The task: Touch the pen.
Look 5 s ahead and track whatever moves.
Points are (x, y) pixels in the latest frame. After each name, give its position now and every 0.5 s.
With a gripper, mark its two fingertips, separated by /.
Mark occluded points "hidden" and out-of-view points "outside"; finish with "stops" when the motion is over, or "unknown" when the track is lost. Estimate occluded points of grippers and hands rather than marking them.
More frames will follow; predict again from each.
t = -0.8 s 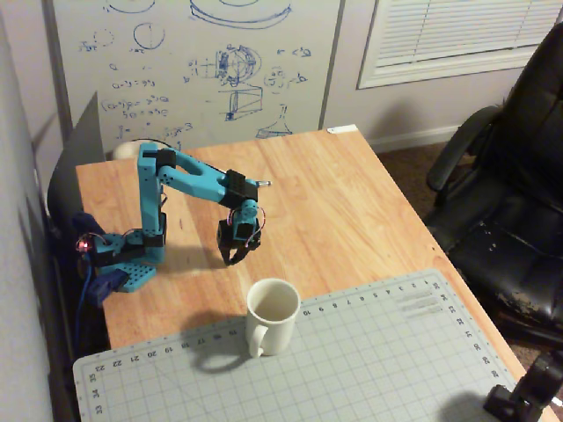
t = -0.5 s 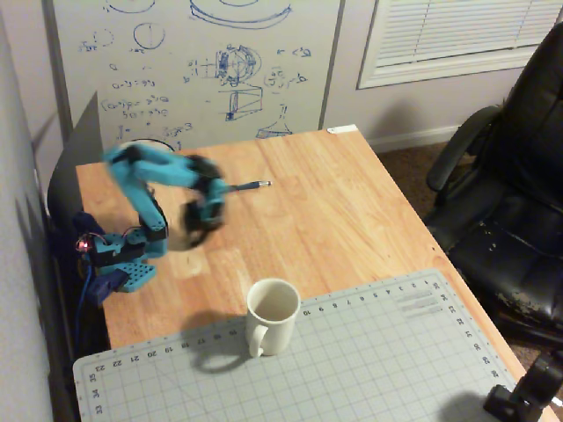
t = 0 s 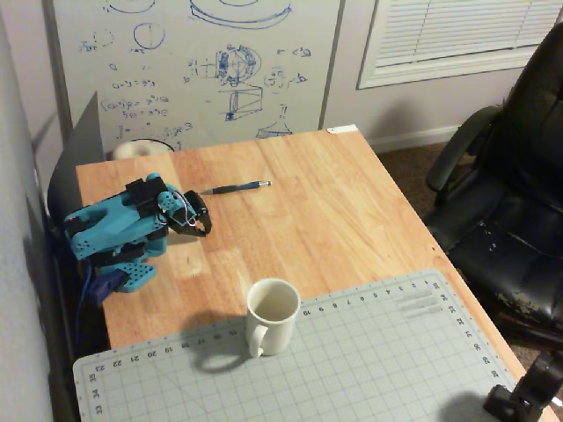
black robot gripper: (204, 236)/(207, 235) (212, 217)/(215, 215) (224, 196)/(226, 193) (249, 176)/(252, 173) (263, 193)/(267, 190) (268, 201)/(272, 199) (260, 177)/(264, 174) (252, 166)/(256, 164) (251, 192)/(255, 190) (251, 224)/(254, 223) (251, 225)/(254, 224)

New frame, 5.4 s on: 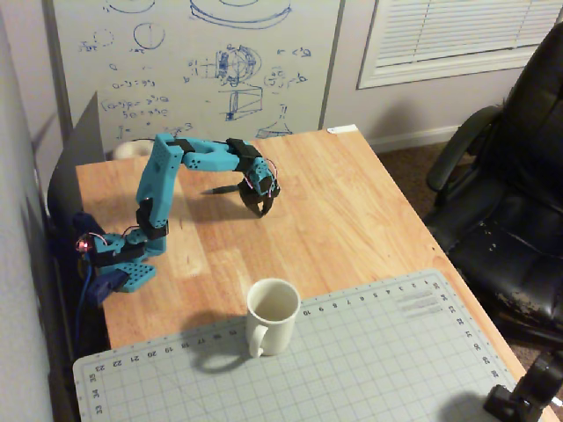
black robot gripper: (259, 216)/(263, 215) (254, 182)/(258, 180) (241, 178)/(243, 178) (238, 186)/(241, 185) (241, 187)/(244, 186) (241, 188)/(243, 186) (243, 185)/(245, 183) (241, 188)/(243, 186) (239, 190)/(242, 187) (243, 185)/(245, 183) (242, 184)/(245, 182)

